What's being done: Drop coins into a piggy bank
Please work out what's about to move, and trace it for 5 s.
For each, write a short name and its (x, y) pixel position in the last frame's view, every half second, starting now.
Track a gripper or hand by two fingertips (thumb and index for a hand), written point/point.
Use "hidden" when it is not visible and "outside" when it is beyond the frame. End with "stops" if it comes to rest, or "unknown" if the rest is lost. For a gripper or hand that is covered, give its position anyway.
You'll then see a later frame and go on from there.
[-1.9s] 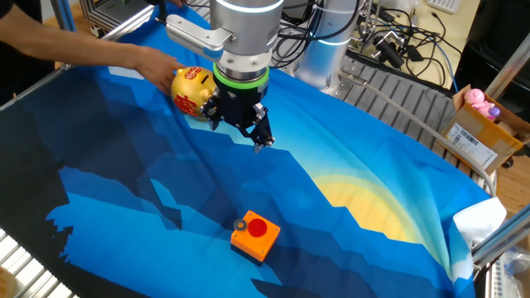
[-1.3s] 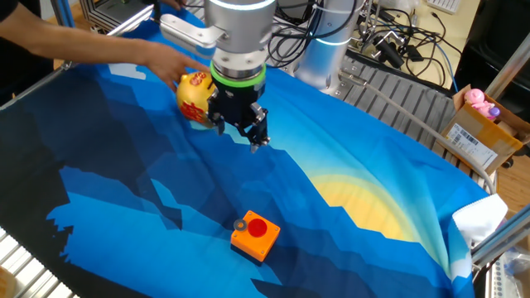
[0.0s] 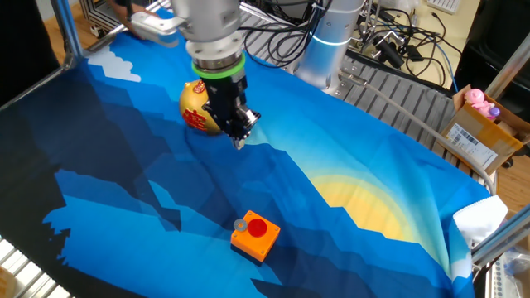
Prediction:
human hand on the left: outside outside (44, 56)/(33, 65) (65, 74)/(56, 84) (54, 71)/(43, 81) (36, 45)/(29, 57) outside outside outside outside outside
human hand on the right: (135, 36)/(147, 36) outside outside outside outside (35, 31)/(41, 43) outside outside outside outside outside
gripper: (239, 146)/(239, 146) (231, 161)/(231, 161) (229, 171)/(229, 171) (225, 184)/(225, 184) (234, 192)/(232, 191) (236, 205)/(231, 202) (236, 212)/(232, 208) (236, 209)/(231, 205) (231, 204)/(225, 200) (235, 204)/(224, 197) (234, 208)/(223, 201)

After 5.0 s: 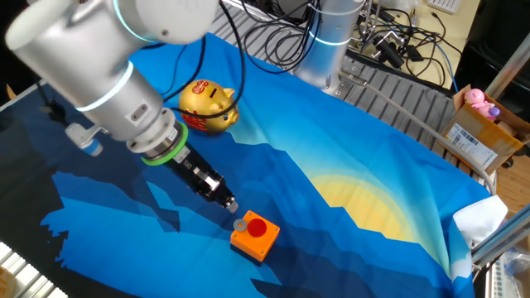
silver coin with hole: (240, 225) (240, 225) (240, 225) (240, 225) (240, 225) (240, 225) (241, 226) (238, 227) (237, 224) (236, 210) (233, 195)
gripper: (235, 208)/(224, 201) (235, 217)/(225, 210) (238, 220)/(229, 213) (242, 222)/(237, 218) (244, 224)/(239, 221) (246, 224)/(241, 221) (245, 225)/(242, 223) (240, 224)/(239, 223) (237, 221)/(237, 221) (236, 209)/(236, 209) (237, 188)/(237, 188)

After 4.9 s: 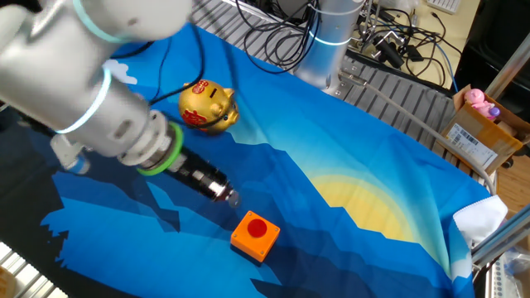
silver coin with hole: (234, 199) (229, 180) (225, 160) (224, 155) (219, 151) (215, 150) (211, 150) (207, 148) (206, 147) stops
golden piggy bank: (209, 107) (208, 117) (207, 126) (205, 134) (206, 165) (205, 162) stops
blue patterned tablecloth: (236, 179) (236, 181) (236, 183) (236, 185) (236, 190) stops
human hand on the right: outside outside outside outside (175, 150)/(196, 131) outside (104, 33)/(117, 38) outside outside outside outside
gripper: (235, 204)/(235, 203) (237, 182)/(236, 182) (234, 155)/(234, 155) (227, 152)/(226, 151) (227, 150)/(227, 150) (224, 147)/(224, 147) (216, 144)/(216, 144) (214, 143)/(213, 143) stops

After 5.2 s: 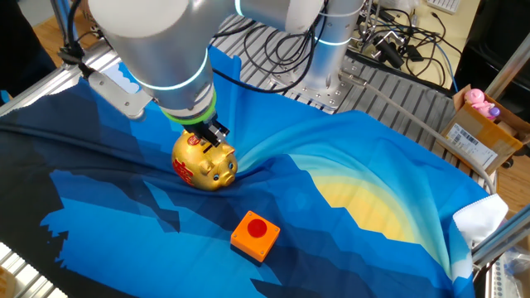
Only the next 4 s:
human hand on the right: outside outside (108, 36)/(120, 41) (110, 40)/(122, 44) (114, 46)/(126, 48) (116, 46)/(128, 49) (117, 46)/(129, 50) outside outside
gripper: (206, 137)/(206, 136) (211, 139)/(210, 139) (213, 141)/(213, 140) (212, 140)/(212, 140) (212, 141)/(212, 141) (212, 143)/(212, 142) (215, 145)/(210, 140) (221, 148)/(209, 138) (226, 146)/(226, 146)

